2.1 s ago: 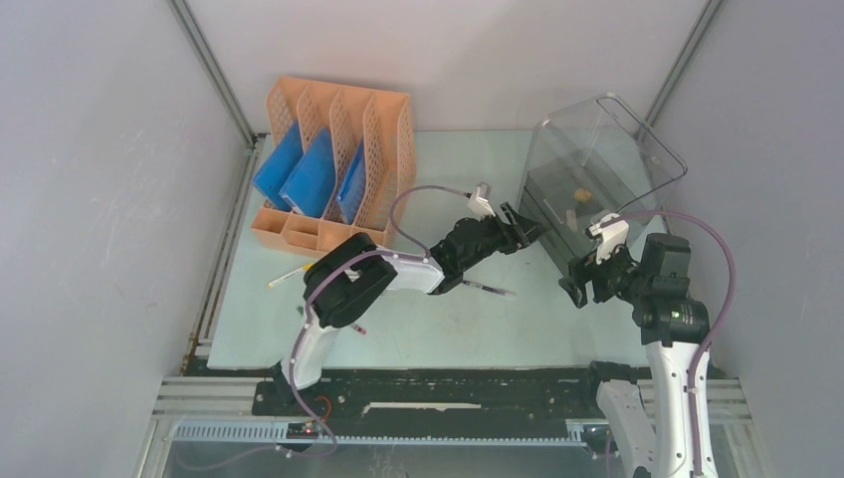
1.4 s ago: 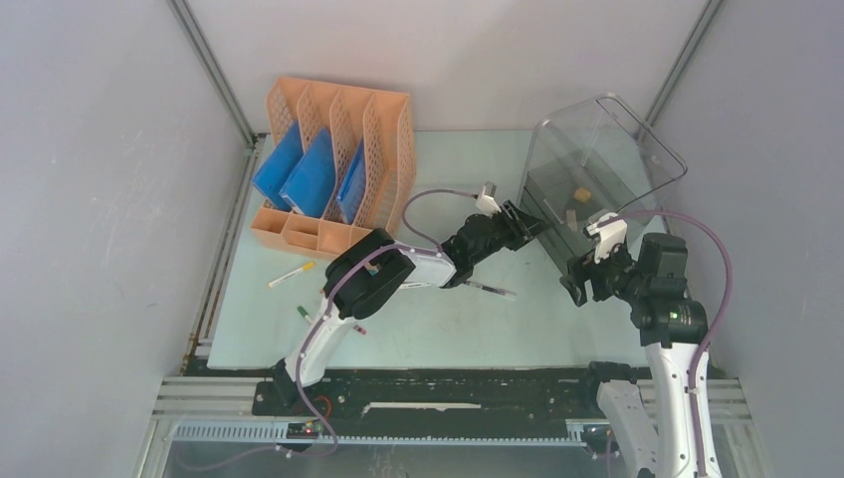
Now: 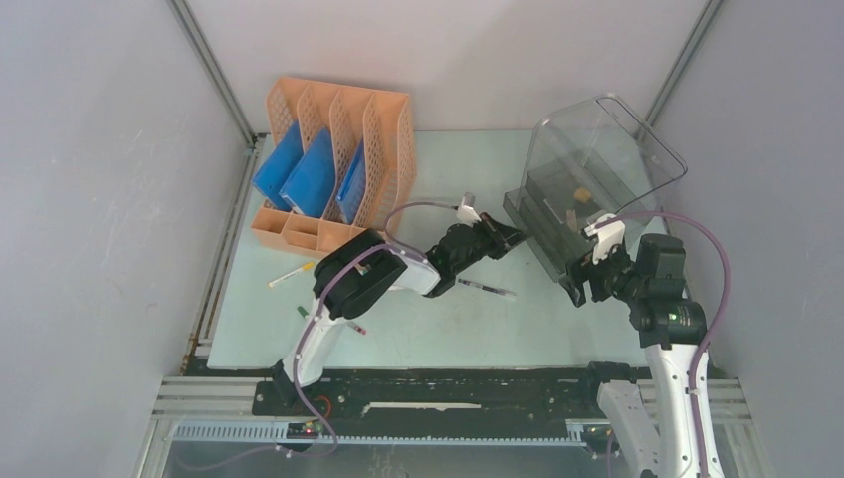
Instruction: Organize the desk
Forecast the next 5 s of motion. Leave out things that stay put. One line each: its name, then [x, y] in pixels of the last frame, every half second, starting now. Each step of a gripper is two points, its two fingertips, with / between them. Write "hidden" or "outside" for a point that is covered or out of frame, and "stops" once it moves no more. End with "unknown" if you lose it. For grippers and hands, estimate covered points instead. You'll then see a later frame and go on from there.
robot's left gripper: [529, 232]/[529, 232] [511, 240]/[515, 237] [480, 234]/[496, 232] [408, 245]/[436, 248] [363, 281]/[393, 281] [362, 288]/[391, 288] [363, 293]/[392, 292] stops
robot's right gripper: [560, 279]/[587, 262] [560, 279]/[587, 262] [559, 279]/[586, 262] [552, 282]/[577, 262] [536, 295]/[556, 267] [505, 323]/[510, 286] [482, 308]/[490, 275] [482, 304]/[492, 276] [487, 299]/[495, 282] [488, 300]/[495, 286] [490, 297]/[492, 292]

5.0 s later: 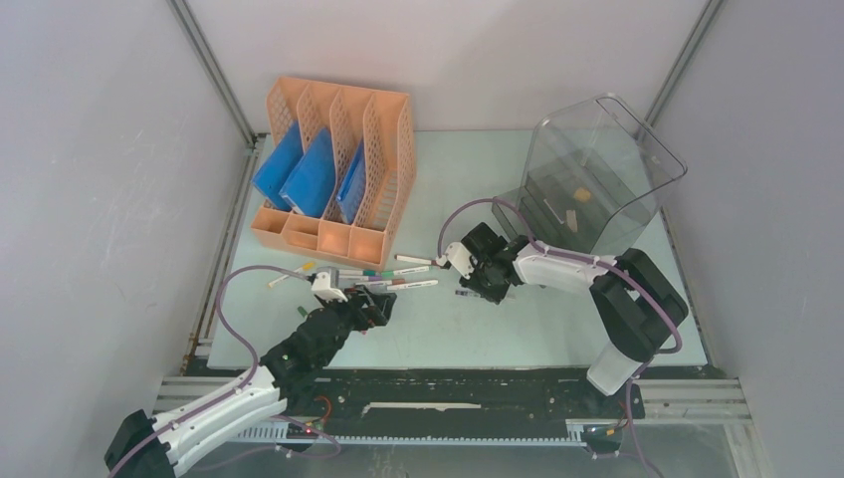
dark blue pen: [484, 294] [481, 287] [477, 279] hidden hidden hidden hidden hidden hidden hidden hidden
robot's left gripper: [365, 296]/[393, 294] [366, 297]/[393, 295] [366, 297]/[394, 295] [365, 301]/[394, 298] [367, 301]/[395, 299] [368, 299]/[396, 297] [356, 279]/[387, 273] [345, 306]/[365, 287] [337, 311]/[352, 289] [341, 309]/[353, 293] [346, 304]/[355, 293]
robot's right gripper: [490, 298]/[492, 293] [489, 298]/[489, 298] [486, 283]/[486, 283] [522, 246]/[522, 246] [540, 239]/[540, 239] [531, 248]/[544, 236] [505, 260]/[514, 242] [509, 274]/[518, 257] stops

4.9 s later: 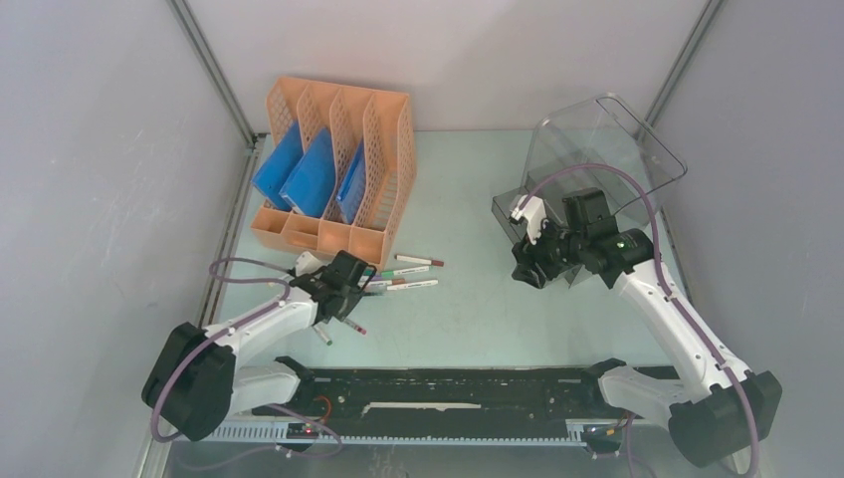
dark green pen: [361, 293] [361, 293] [361, 294] [359, 301] [356, 307] [362, 290] [390, 273] [432, 256] [466, 252] [484, 260] [490, 261]
robot's left gripper: [346, 305]/[355, 294] [348, 301]/[357, 290] [355, 296]/[361, 290] [361, 293]/[362, 292] [352, 304]/[353, 303] [360, 289]/[360, 289] [390, 271]/[390, 271] [435, 248]/[435, 248] [467, 252]/[467, 252] [486, 258]/[486, 258] [488, 257]/[488, 257]
robot's right gripper: [513, 275]/[524, 257] [513, 274]/[524, 257] [514, 274]/[524, 257] [514, 275]/[524, 257] [514, 274]/[524, 257] [509, 277]/[518, 259] [496, 288]/[500, 270] [489, 289]/[491, 272] [486, 283]/[491, 265] [484, 277]/[492, 262] [486, 269]/[486, 268]

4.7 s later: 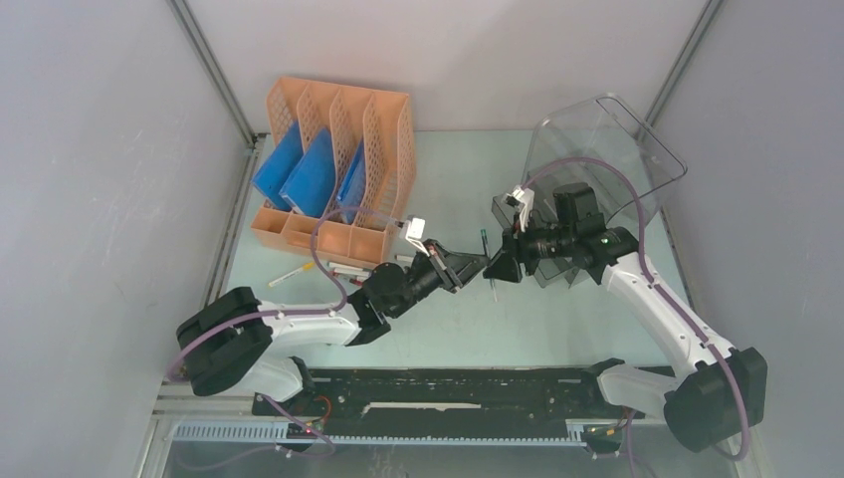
dark green pen: [489, 263] [490, 259] [506, 250] hidden hidden hidden hidden hidden hidden hidden hidden
robot's left gripper: [488, 258]/[488, 258] [485, 256]/[490, 257] [429, 248]/[451, 256] [373, 262]/[400, 264] [365, 273]/[395, 273] [354, 280]/[387, 278] [343, 286]/[366, 274] [344, 294]/[357, 284] [349, 289]/[361, 280] stops
robot's right gripper: [484, 273]/[490, 262] [486, 268]/[486, 268] [504, 256]/[504, 256] [538, 240]/[538, 240] [543, 236]/[545, 234] [535, 242]/[546, 234] [522, 255]/[532, 244] stops

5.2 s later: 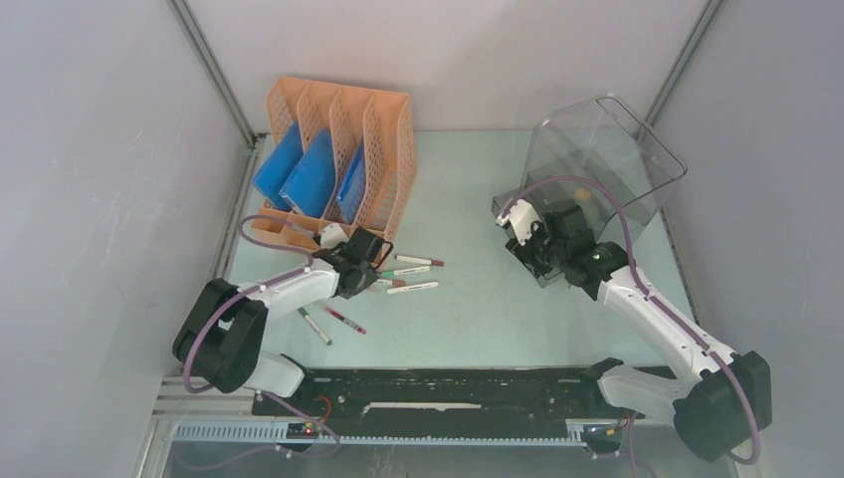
red pen: hidden hidden [356, 284] [348, 294] [346, 296] hidden [350, 281] [376, 267] [410, 260] [445, 259] [479, 257]
robot's left gripper: [354, 286]/[366, 277] [356, 287]/[366, 281] [359, 286]/[360, 286] [353, 295]/[353, 295] [354, 297]/[354, 297] [354, 298]/[354, 298] [353, 292]/[353, 292] [376, 270]/[376, 270] [423, 263]/[423, 263] [468, 265]/[468, 265] [487, 271]/[487, 271]
robot's right gripper: [522, 259]/[531, 247] [522, 259]/[532, 247] [522, 259]/[532, 247] [519, 261]/[528, 249] [508, 269]/[516, 256] [501, 277]/[508, 264] [497, 280]/[504, 266] [488, 286]/[493, 273] [490, 284]/[492, 270] [494, 273]/[498, 260] [490, 261]/[497, 251]

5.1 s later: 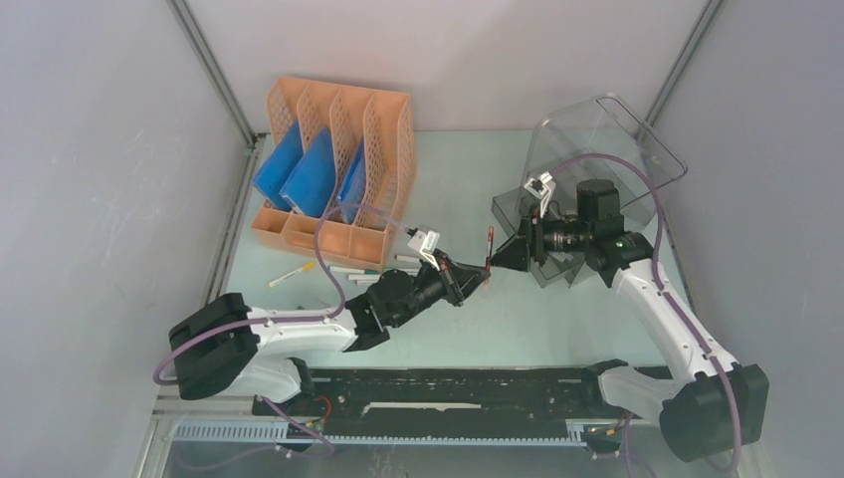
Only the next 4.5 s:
red pen: [489, 256] [493, 254] [493, 256] [497, 261] [512, 258] [537, 244] [543, 239] hidden hidden hidden
robot's left gripper: [488, 271]/[488, 271] [492, 269]/[492, 269] [492, 270]/[493, 270] [456, 258]/[478, 271] [389, 261]/[421, 270] [368, 269]/[402, 271] [366, 270]/[400, 272] [365, 272]/[398, 273] [362, 281]/[392, 277] [353, 304]/[380, 293]
robot's right gripper: [490, 259]/[497, 251] [488, 256]/[493, 251] [486, 258]/[486, 258] [489, 265]/[489, 265] [510, 257]/[510, 257] [537, 240]/[537, 240] [544, 237]/[544, 237] [535, 243]/[545, 236] [525, 247]/[537, 236] [522, 251]/[533, 239]

